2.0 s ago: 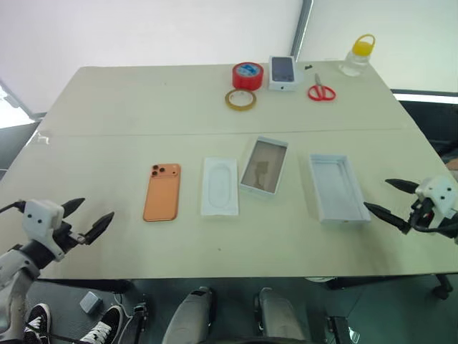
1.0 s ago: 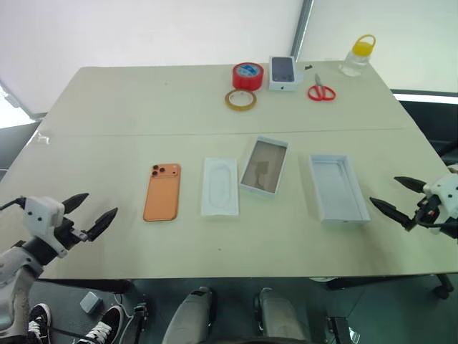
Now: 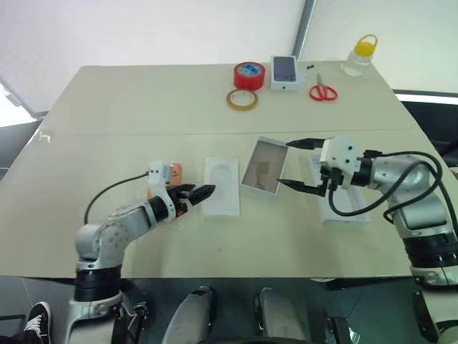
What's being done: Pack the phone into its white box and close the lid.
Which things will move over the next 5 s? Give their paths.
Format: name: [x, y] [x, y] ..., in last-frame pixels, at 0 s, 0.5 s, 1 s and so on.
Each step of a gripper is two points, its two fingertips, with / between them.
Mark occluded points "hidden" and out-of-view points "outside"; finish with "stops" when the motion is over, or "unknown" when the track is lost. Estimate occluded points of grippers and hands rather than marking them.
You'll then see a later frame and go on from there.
white moulded insert tray: [220, 186] [222, 186] [229, 187] [212, 170] [207, 155] [216, 154] [222, 169] [229, 183] [230, 187] stops
white box base with brown interior: [264, 167] [265, 167] [268, 167] [270, 167] [259, 169] [243, 177] [239, 182] [234, 187] stops
left gripper: [195, 186]/[215, 186] [216, 187]/[223, 186] [217, 190]/[220, 188] [197, 175]/[200, 173] [192, 160]/[195, 158] [201, 157]/[204, 155] [209, 168]/[213, 166] [218, 178]/[221, 176] [205, 174]/[213, 174] [159, 163]/[183, 174] [158, 164]/[182, 176]
right gripper: [286, 144]/[276, 180] [283, 144]/[274, 179] [282, 144]/[272, 179] [265, 164]/[259, 195] [251, 187]/[248, 198] [245, 193]/[242, 201] [256, 185]/[251, 200] [268, 178]/[260, 198] [259, 160]/[250, 176] [226, 181]/[225, 182] [230, 188]/[230, 189]

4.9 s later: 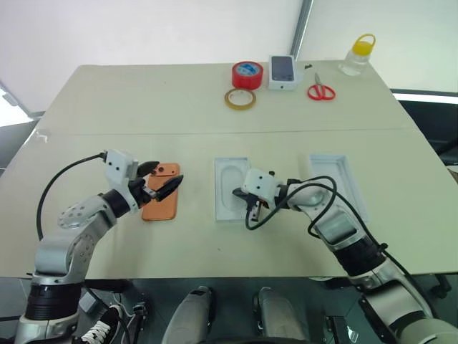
white box lid with orange phone picture: [339, 189] [339, 189] [339, 189] [339, 189] [339, 189] [339, 189] [335, 189] [334, 188] [334, 188] [332, 188] [330, 187]
left gripper: [160, 163]/[183, 176] [154, 171]/[176, 178] [156, 175]/[172, 178] [157, 178]/[168, 179] [160, 180]/[167, 178] [169, 185]/[179, 181] [169, 190]/[179, 185] [170, 192]/[180, 187] [173, 190]/[183, 185] [171, 192]/[180, 188] [168, 196]/[175, 192]
right gripper: [233, 191]/[232, 192] [221, 177]/[220, 178] [207, 181]/[207, 182] [194, 184]/[193, 186] [183, 186]/[182, 188] stops

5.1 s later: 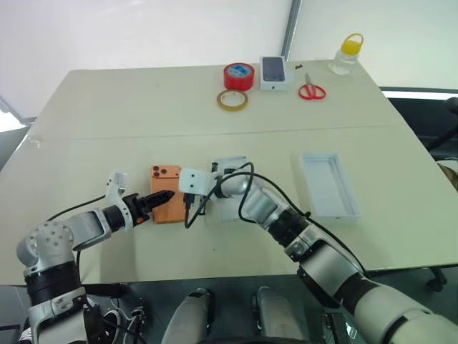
orange phone: [168, 194] [168, 192] [170, 190] [162, 183] [165, 181] [169, 183] [170, 183] [184, 178] [203, 173] [208, 182] [209, 188]
white moulded insert tray: [235, 188] [235, 188] [236, 187] [239, 187] [237, 188] [240, 188] [241, 183] [226, 186] [208, 191] stops
white box base with brown interior: [235, 188] [235, 188] [236, 188] [239, 188] [237, 189] [240, 189] [241, 185] [226, 188] [208, 193] stops
left gripper: [167, 196]/[175, 193] [171, 199]/[175, 196] [173, 197]/[177, 195] [166, 188]/[169, 186] [169, 186]/[172, 183] [172, 188]/[175, 186] [174, 189]/[177, 187] [187, 184]/[190, 182] [205, 179]/[208, 177] [209, 184]/[214, 181] [208, 189]/[215, 186]
right gripper: [185, 188]/[185, 190] [185, 188]/[185, 190] [187, 187]/[186, 189] [184, 168]/[180, 178] [229, 200]/[232, 230] [235, 206]/[236, 222] [235, 210]/[235, 214] [220, 211]/[220, 222] [205, 214]/[205, 234] [224, 202]/[223, 221] [234, 193]/[233, 211]

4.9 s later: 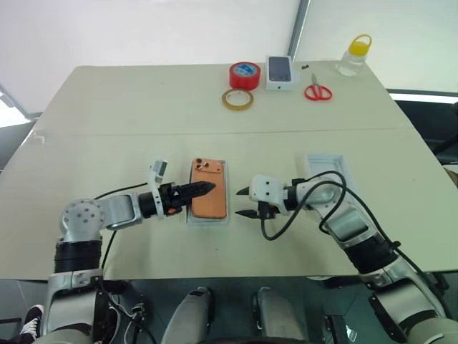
orange phone: [209, 188] [208, 191] [210, 191] [239, 193] [268, 195] [280, 198] stops
white moulded insert tray: [208, 191] [208, 191] [210, 191] [239, 193] [268, 195] [280, 199] stops
white box base with brown interior: [208, 193] [208, 193] [210, 193] [239, 194] [268, 196] [280, 200] stops
white box lid with orange phone picture: [336, 188] [336, 188] [336, 188] [342, 191] [347, 194] [348, 195] [348, 193] stops
left gripper: [209, 188]/[216, 185] [202, 192]/[209, 191] [163, 181]/[167, 178] [203, 187]/[206, 186] [243, 194]/[245, 193] [257, 196]/[258, 195] [245, 184]/[246, 184] [219, 177]/[226, 184] [189, 176]/[205, 196] stops
right gripper: [235, 193]/[235, 212] [230, 189]/[228, 208] [237, 185]/[236, 188] [261, 186]/[261, 188] [286, 187]/[286, 189] [298, 193]/[298, 195] [309, 194]/[308, 196] [315, 195]/[313, 196] [317, 194]/[315, 195] [316, 198]/[314, 199] [316, 202]/[313, 203]

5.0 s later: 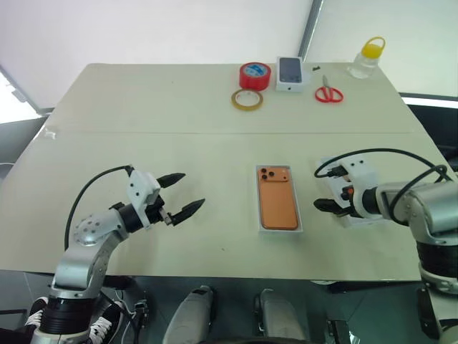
white box lid with orange phone picture: [350, 191] [333, 172] [315, 152] [284, 148] [261, 165] [237, 183] [238, 191] [248, 189] [264, 189] [271, 196] [275, 196]
left gripper: [186, 174]/[205, 199] [187, 172]/[207, 197] [188, 170]/[209, 194] [189, 167]/[210, 191] [190, 165]/[212, 189] [192, 163]/[213, 186] [203, 170]/[221, 189] [235, 187]/[238, 188] [256, 178]/[258, 179] [267, 179]/[269, 179] [256, 190]/[257, 191]
right gripper: [316, 202]/[313, 203] [308, 180]/[305, 180] [299, 157]/[296, 157] [276, 153]/[273, 151] [255, 168]/[252, 166] [234, 183]/[231, 181] [235, 191]/[232, 189] [247, 184]/[245, 181] [282, 170]/[277, 168] [312, 164]/[302, 165] [300, 176]/[296, 177]

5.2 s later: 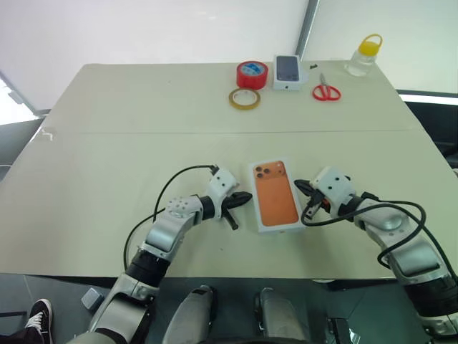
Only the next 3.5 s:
left gripper: [251, 194]/[253, 196] [255, 190]/[256, 191] [253, 191]/[255, 191] [254, 188]/[255, 189] [254, 187]/[256, 187] [258, 180]/[260, 181] [269, 169]/[273, 175] [258, 178]/[273, 196]
right gripper: [296, 181]/[294, 182] [301, 181]/[299, 183] [301, 188]/[299, 191] [296, 191]/[294, 193] [290, 191]/[289, 193] [287, 188]/[286, 189] [290, 179]/[286, 184] [282, 192]/[272, 209]

